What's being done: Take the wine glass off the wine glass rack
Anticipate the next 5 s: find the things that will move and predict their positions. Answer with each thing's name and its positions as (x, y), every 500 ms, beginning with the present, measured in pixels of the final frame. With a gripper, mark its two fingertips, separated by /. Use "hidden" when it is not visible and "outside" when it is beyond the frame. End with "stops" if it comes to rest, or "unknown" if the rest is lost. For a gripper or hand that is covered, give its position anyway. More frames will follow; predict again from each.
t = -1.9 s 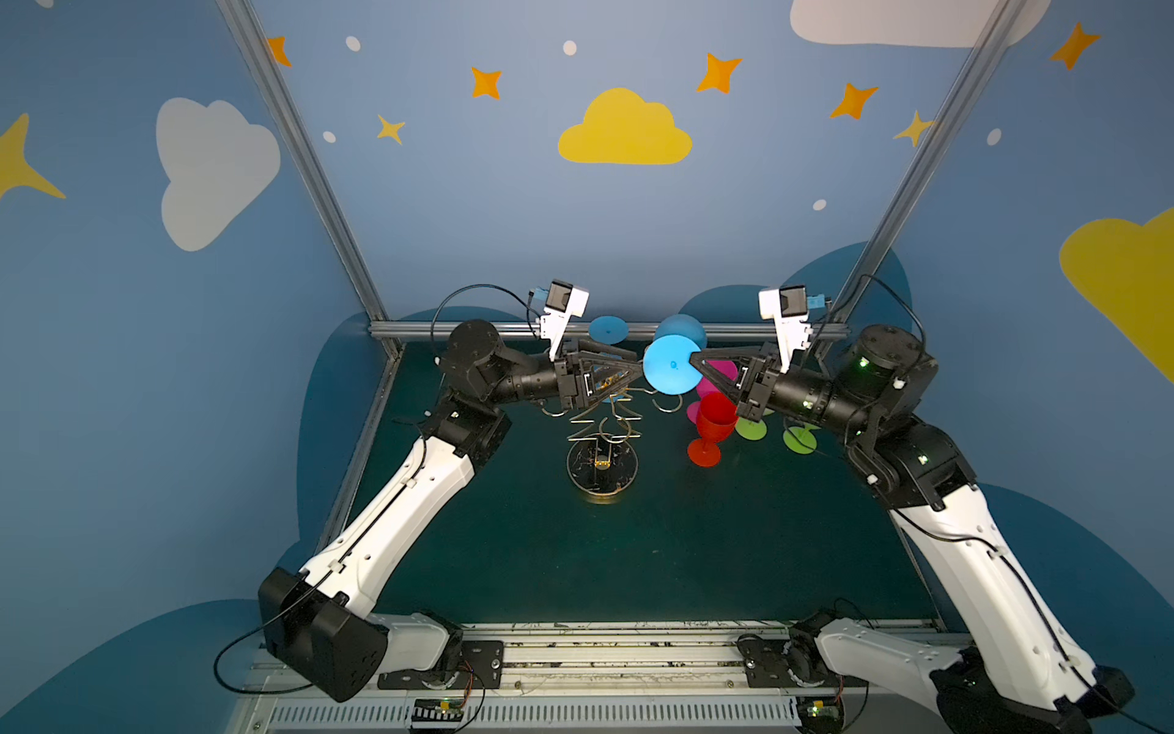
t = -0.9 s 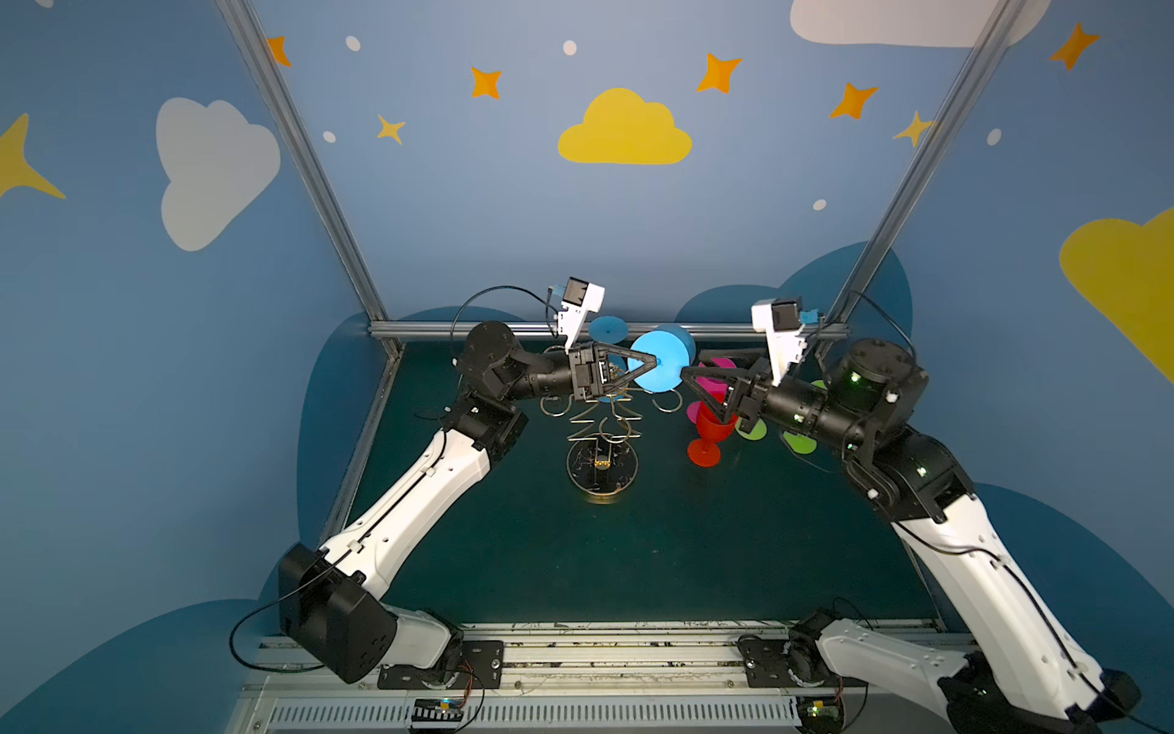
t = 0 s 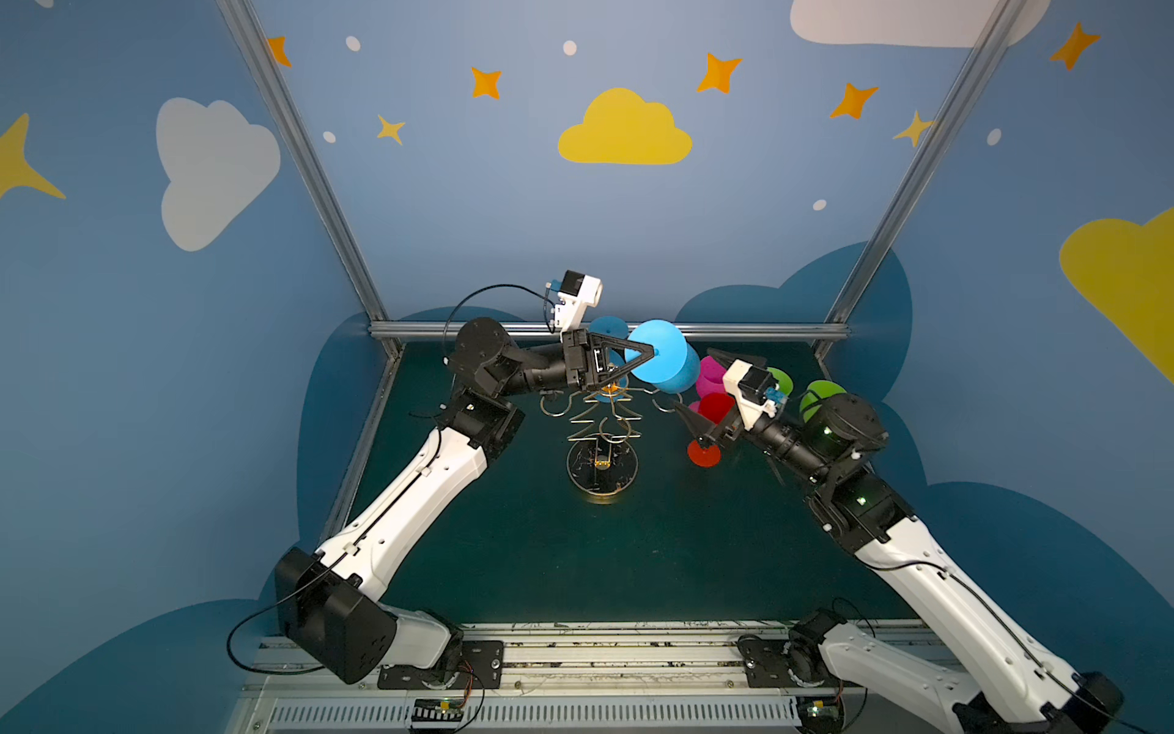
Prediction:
blue plastic wine glass: (666, 360) (667, 360) (677, 360) (710, 362) (715, 381) (693, 403) (683, 409) (689, 403) (689, 397) (684, 393) (679, 389)
left gripper: (653, 349)/(653, 354) (652, 345)/(652, 350) (649, 341)/(649, 350) (634, 337)/(646, 361) (632, 339)/(653, 373) (646, 346)/(663, 381) (649, 355)/(657, 370) (630, 362)/(636, 371) (621, 366)/(627, 373) stops
right gripper: (706, 350)/(673, 407) (694, 349)/(657, 393) (700, 355)/(659, 389) (732, 375)/(690, 399) (737, 398)/(698, 417) (719, 416)/(680, 433) (710, 423)/(672, 442) (724, 406)/(687, 433) (731, 396)/(699, 424) (732, 393)/(708, 416) (733, 390)/(717, 407)

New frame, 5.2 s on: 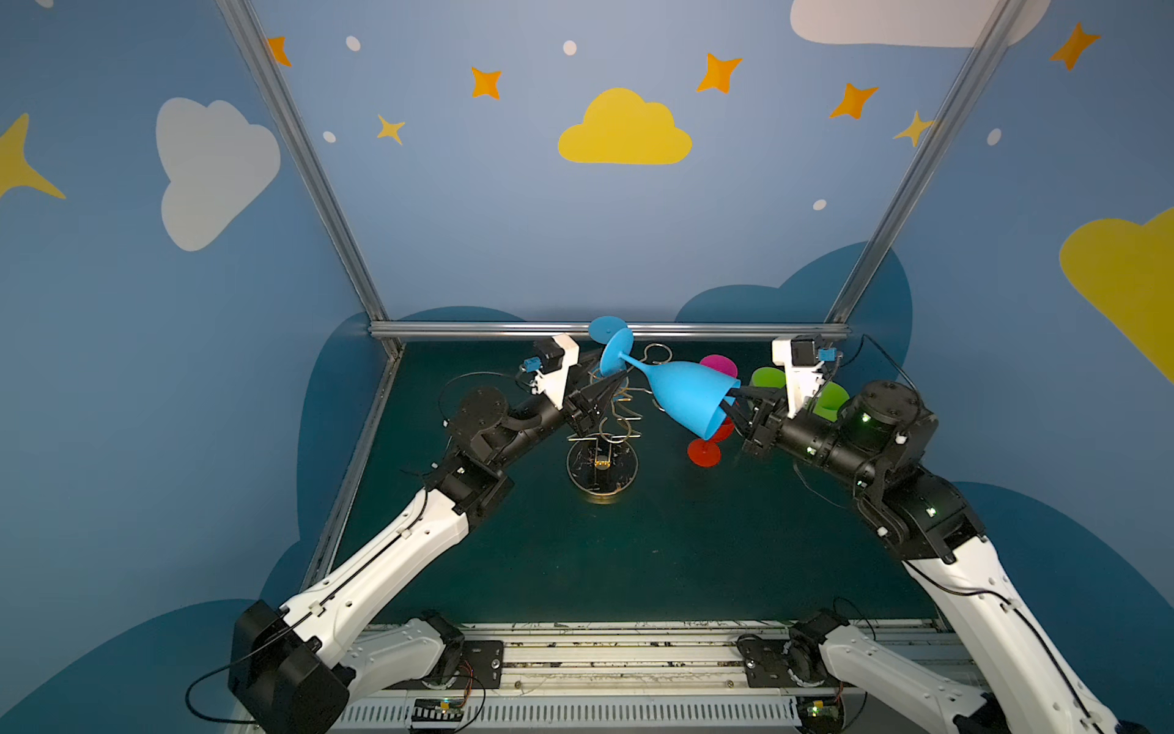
blue plastic wine glass: (677, 387) (702, 433) (728, 479) (733, 500) (708, 484) (703, 472) (699, 462) stops
left gripper: (620, 369)/(626, 376) (563, 367)/(566, 375) (506, 366)/(507, 373) (469, 365)/(469, 373) (462, 365)/(464, 373) (455, 365)/(457, 373) (450, 364)/(453, 371) (463, 345)/(470, 354) (526, 288)/(526, 295) (593, 301)/(593, 308) (603, 316)/(603, 323)
right gripper: (734, 389)/(721, 404) (751, 431)/(742, 443) (768, 472)/(763, 483) (762, 488)/(761, 498) (723, 466)/(723, 477) (715, 451)/(716, 461) (711, 436)/(711, 446) (729, 421)/(724, 435) (749, 437)/(746, 446) (755, 453)/(753, 461) (760, 459)/(758, 466)

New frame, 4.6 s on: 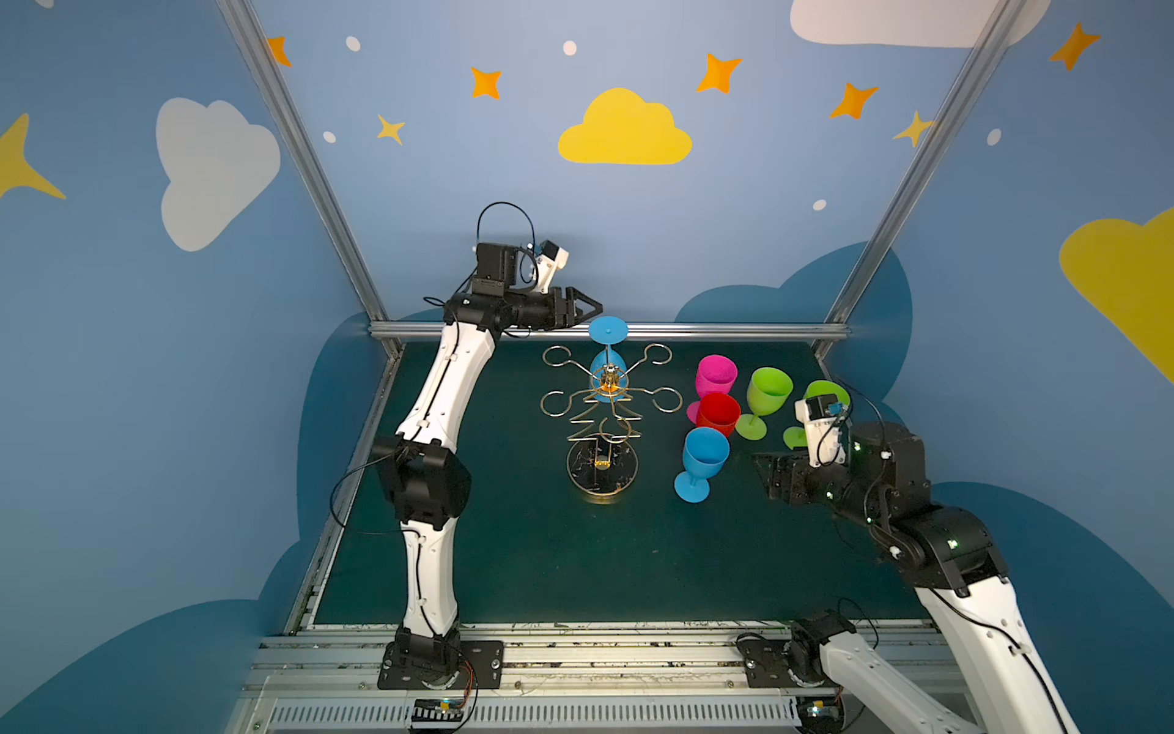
blue plastic wine glass: (609, 361) (609, 361) (609, 360) (604, 349) (595, 337) (596, 339) (598, 343) (596, 353) (600, 355) (613, 348) (616, 312)
left gripper: (602, 303)/(602, 310) (603, 318)/(603, 324) (604, 328)/(604, 334) (600, 323)/(600, 329) (598, 316)/(598, 322) (598, 317)/(598, 322) (598, 319)/(598, 324) (595, 329)/(595, 334) (598, 331)/(598, 337) (608, 326)/(608, 331) (605, 291)/(605, 297)

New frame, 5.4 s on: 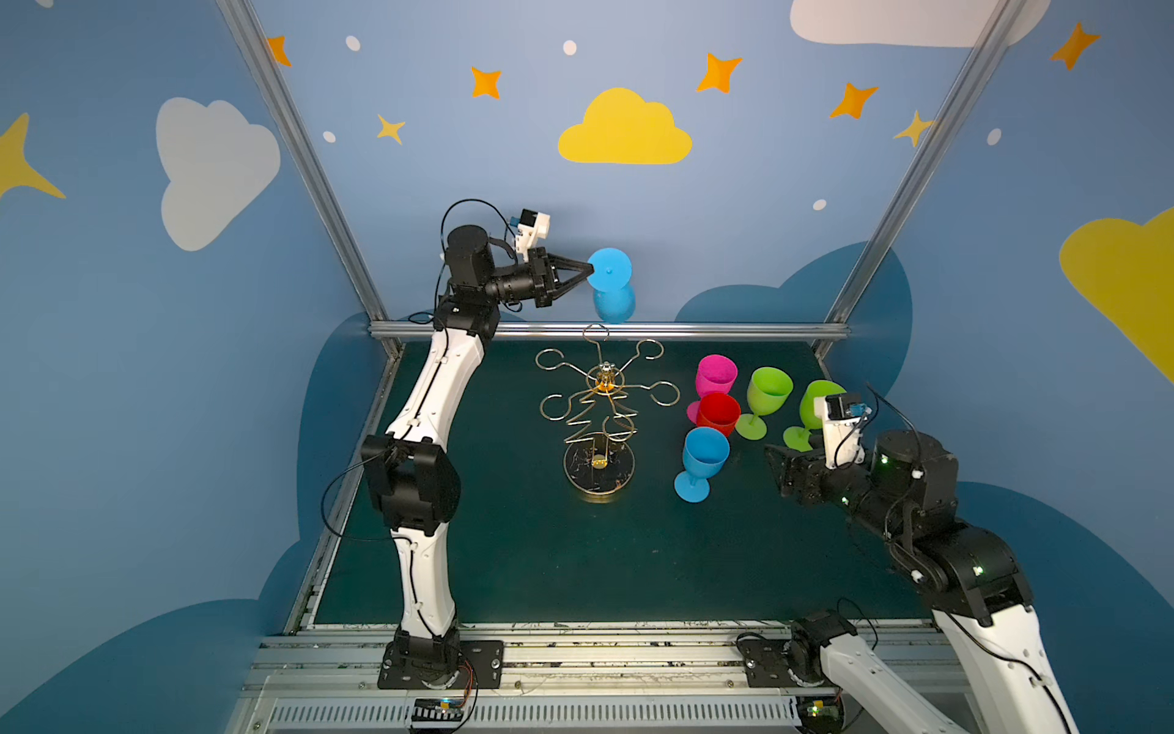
blue plastic wine glass: (613, 286) (627, 262) (651, 306) (662, 332) (663, 339) (678, 338) (709, 357) (719, 379) (701, 391) (688, 392) (687, 381)
left gripper: (594, 266)/(594, 272) (596, 242)/(596, 248) (620, 284)/(620, 289) (631, 310)/(631, 315) (633, 318)/(633, 324) (632, 306)/(632, 317) (631, 307)/(638, 328) (639, 319)/(651, 350) (651, 330)/(658, 362) (650, 339)/(653, 362) (632, 343)/(636, 357)
right gripper: (767, 446)/(763, 457) (772, 374)/(732, 396) (736, 341)/(699, 384) (703, 322)/(666, 371) (688, 327)/(650, 369) (702, 339)/(662, 373) (731, 369)/(691, 393) (742, 396)/(702, 414) (725, 407)/(686, 424) (719, 407)/(678, 426) (735, 395)/(694, 422)

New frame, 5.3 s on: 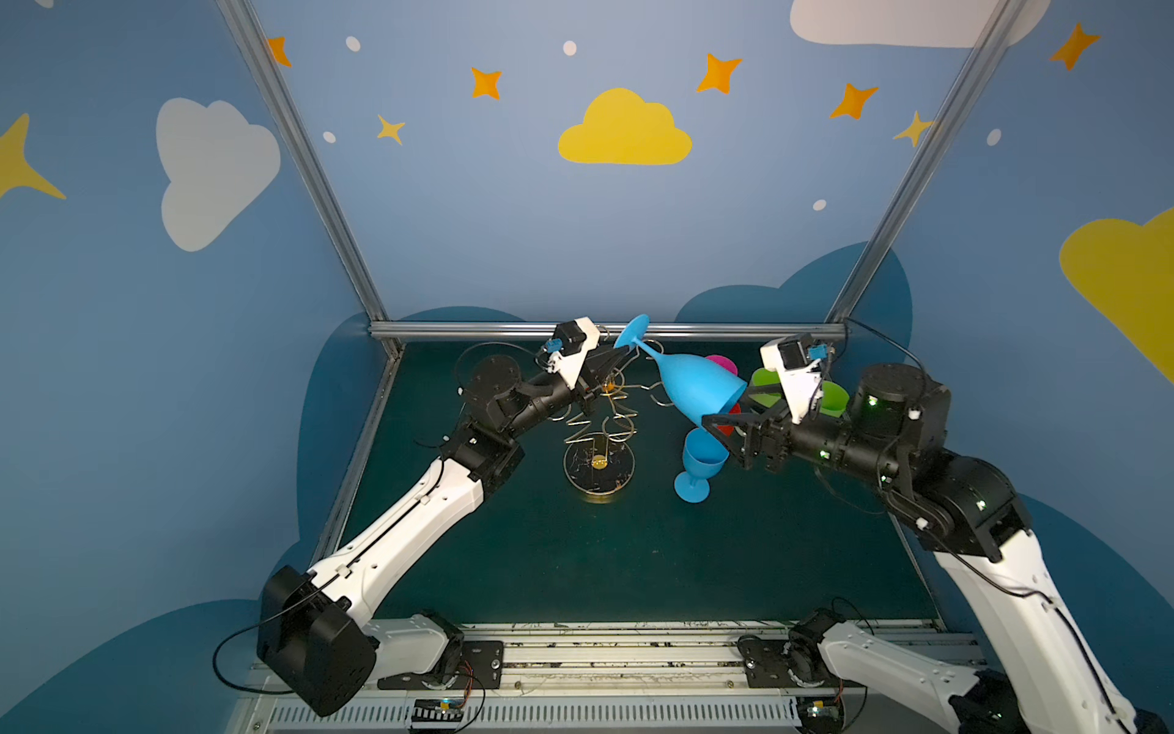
blue plastic wine glass: (686, 374) (683, 376) (680, 377) (694, 379) (698, 437) (686, 532) (682, 530) (666, 519) (655, 505) stops
left gripper: (622, 345)/(627, 354) (620, 350)/(624, 359) (617, 356)/(621, 363) (611, 361)/(617, 368) (556, 362)/(561, 369) (470, 360)/(471, 367) (462, 363)/(464, 371) (457, 363)/(460, 371) (453, 363)/(457, 371) (479, 385)/(482, 393) (494, 451)/(498, 461)
right gripper: (743, 389)/(703, 420) (738, 385)/(709, 409) (732, 381)/(716, 397) (752, 383)/(740, 398) (752, 432)/(742, 447) (728, 510)/(721, 521) (706, 508)/(706, 519) (673, 495)/(675, 506) (664, 483)/(666, 494) (730, 459)/(726, 466) (745, 462)/(742, 470)

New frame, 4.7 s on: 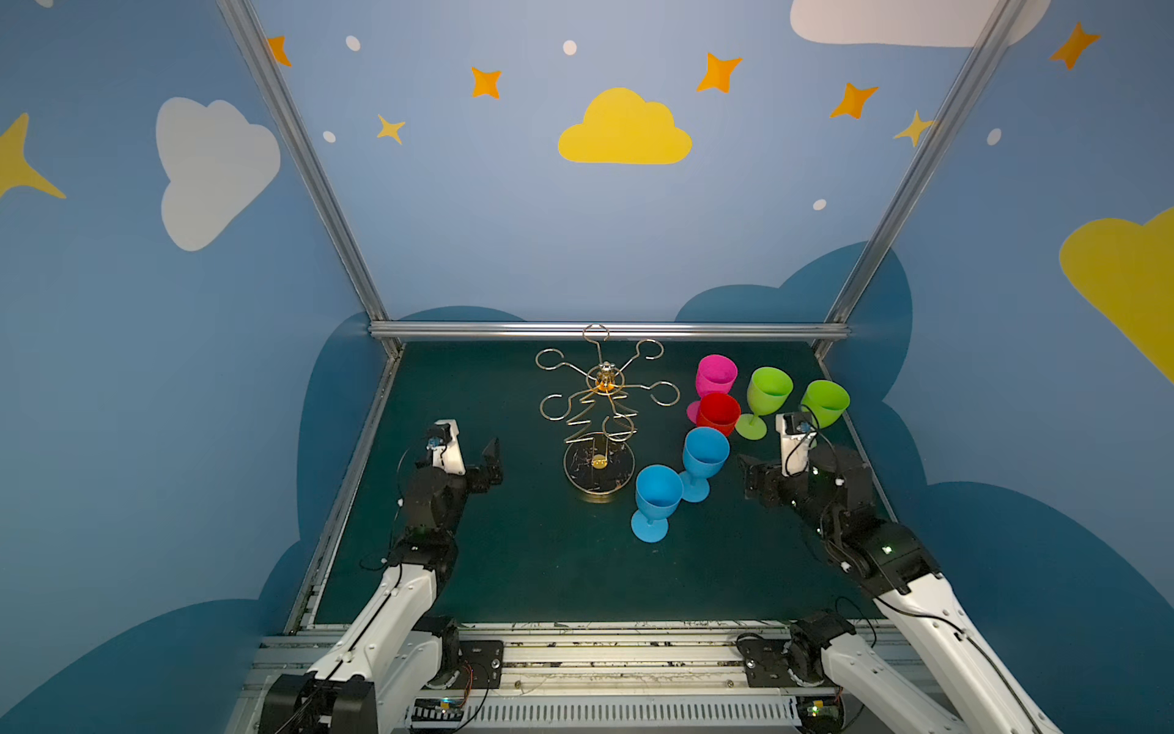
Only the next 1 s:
left gripper: (493, 437)/(497, 444) (495, 464)/(499, 475) (493, 466)/(499, 475)

